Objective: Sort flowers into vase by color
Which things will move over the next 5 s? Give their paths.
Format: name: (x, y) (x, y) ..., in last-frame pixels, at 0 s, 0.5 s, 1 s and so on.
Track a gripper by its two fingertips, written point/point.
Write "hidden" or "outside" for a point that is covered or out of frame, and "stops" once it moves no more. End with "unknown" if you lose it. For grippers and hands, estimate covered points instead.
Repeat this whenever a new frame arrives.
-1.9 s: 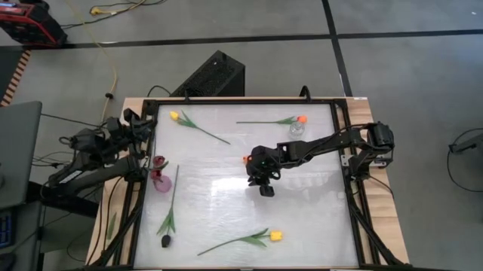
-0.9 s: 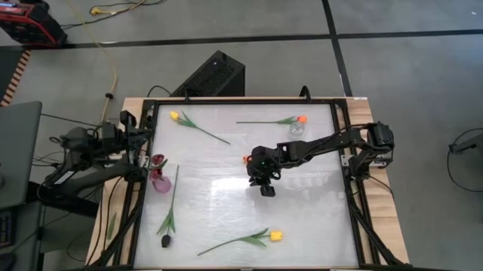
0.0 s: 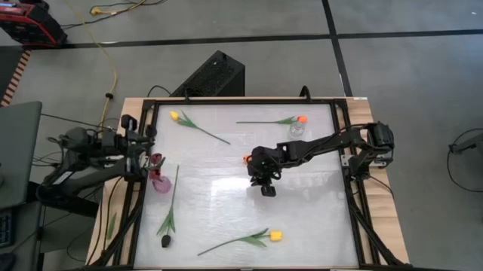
robot's left gripper: (154, 140)/(154, 143) (147, 140)/(147, 147) (149, 139)/(149, 144) (157, 143)/(159, 147) (159, 139)/(162, 142) (159, 143)/(160, 147) (158, 142)/(160, 147) (158, 141)/(160, 146) (156, 139)/(159, 143) (151, 131)/(153, 136) (167, 101)/(170, 107)
robot's right gripper: (251, 186)/(251, 182) (250, 185)/(250, 182) (250, 185)/(249, 182) (250, 185)/(249, 181) (227, 188)/(226, 184) (199, 192)/(197, 188) (185, 206)/(179, 197) (183, 190)/(180, 182) (189, 181)/(187, 173) (214, 168)/(212, 160) (235, 168)/(233, 162)

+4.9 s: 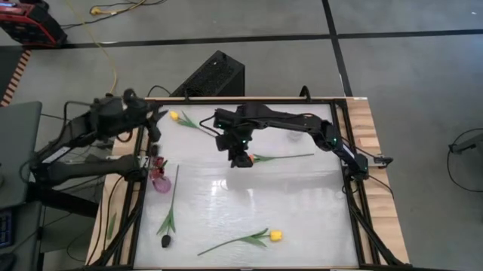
black tulip: (169, 212) (169, 212) (169, 212) (169, 212) (169, 212) (169, 212) (169, 212) (158, 206) (180, 191) (202, 176) (223, 160)
robot's left gripper: (164, 105)/(168, 110) (175, 111)/(179, 116) (183, 133)/(186, 136) (189, 147)/(193, 152) (184, 157)/(189, 161) (177, 167)/(182, 171) (177, 170)/(181, 173) (184, 168)/(184, 168) (217, 149)/(217, 149) (236, 124)/(236, 124) (235, 122)/(235, 122)
robot's right gripper: (232, 167)/(230, 160) (247, 173)/(245, 168) (266, 182)/(266, 178) (282, 198)/(281, 195) (293, 205)/(291, 202) (293, 203)/(290, 200) (291, 201)/(289, 198) (292, 203)/(290, 199) (294, 202)/(292, 199) (280, 194)/(277, 190) (244, 168)/(241, 166)

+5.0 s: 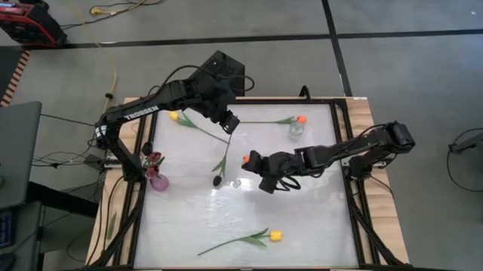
black tulip: (223, 160) (225, 162) (227, 163) (232, 163) (238, 138) (236, 113) (237, 109) (238, 111) (236, 110) (229, 109) (211, 107)
robot's left gripper: (235, 122)/(235, 122) (238, 127)/(238, 127) (237, 125)/(237, 125) (220, 112)/(222, 116) (211, 94)/(212, 100) (226, 114)/(226, 120) (236, 117)/(236, 122) (236, 123)/(236, 128) (236, 123)/(236, 129) (237, 124)/(237, 124) (220, 114)/(220, 114)
robot's right gripper: (244, 168)/(241, 166) (232, 147)/(228, 147) (229, 148)/(227, 148) (238, 155)/(238, 155) (240, 142)/(240, 141) (233, 125)/(232, 124) (232, 127)/(231, 126) (231, 126)/(231, 126) (231, 126)/(231, 125) (231, 127)/(230, 126) (236, 135)/(231, 126)

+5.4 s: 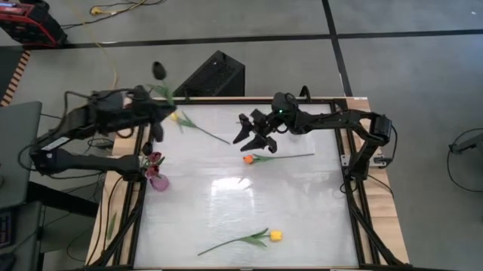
black tulip: (168, 94) (136, 101) (131, 120) (125, 117) (128, 123) (132, 130) (136, 137) (138, 145) (139, 154) (143, 163) (144, 166)
robot's left gripper: (176, 107)/(176, 107) (149, 115)/(150, 115) (143, 137)/(143, 137) (138, 132)/(138, 132) (138, 141)/(138, 141) (143, 145)/(143, 145) (142, 152)/(142, 152) (144, 153)/(144, 155) (142, 165)/(142, 168) stops
robot's right gripper: (241, 150)/(234, 143) (241, 168)/(233, 162) (241, 170)/(233, 163) (240, 170)/(233, 163) (240, 170)/(233, 163) (241, 172)/(233, 165) (241, 171)/(234, 165) (241, 171)/(234, 165) (241, 171)/(234, 164) (240, 167)/(233, 161) (240, 165)/(233, 158)

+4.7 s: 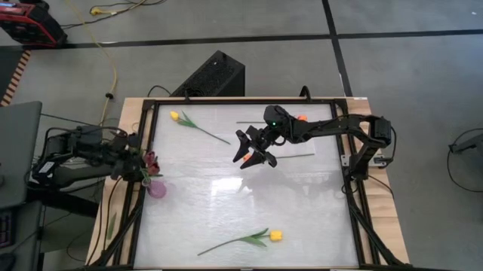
robot's left gripper: (146, 164)/(146, 167) (141, 165)/(141, 167) (134, 167)/(133, 170) (130, 143)/(129, 147) (136, 156)/(134, 160) (130, 148)/(130, 152) (139, 151)/(139, 155) (128, 148)/(127, 154) (132, 146)/(131, 153) (117, 109)/(122, 114) (145, 91)/(153, 99)
robot's right gripper: (240, 167)/(233, 161) (240, 162)/(233, 156) (240, 156)/(233, 149) (237, 145)/(234, 139) (237, 144)/(234, 138) (239, 145)/(235, 139) (239, 144)/(235, 139) (240, 141)/(237, 136) (241, 142)/(237, 136) (242, 143)/(239, 138) (268, 156)/(268, 150)

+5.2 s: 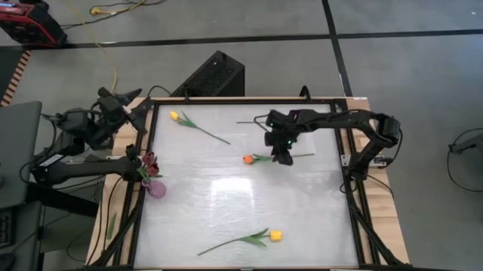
orange tulip: (274, 158) (274, 158) (274, 158) (269, 154) (290, 93) (294, 94) (293, 101) (288, 109) (289, 112) stops
robot's left gripper: (144, 90)/(151, 97) (152, 99)/(159, 105) (154, 99)/(162, 105) (156, 104)/(163, 111) (159, 107)/(166, 114) (159, 107)/(166, 114) (159, 108)/(166, 114) (161, 109)/(167, 116) (163, 115)/(169, 122) stops
robot's right gripper: (272, 162)/(271, 155) (278, 159)/(277, 152) (276, 162)/(276, 155) (273, 156)/(273, 155) (287, 102)/(287, 102) (293, 101)/(293, 101) (290, 107)/(291, 105) (295, 119)/(299, 111) (302, 125)/(307, 116) (301, 103)/(308, 98) (283, 101)/(290, 98)

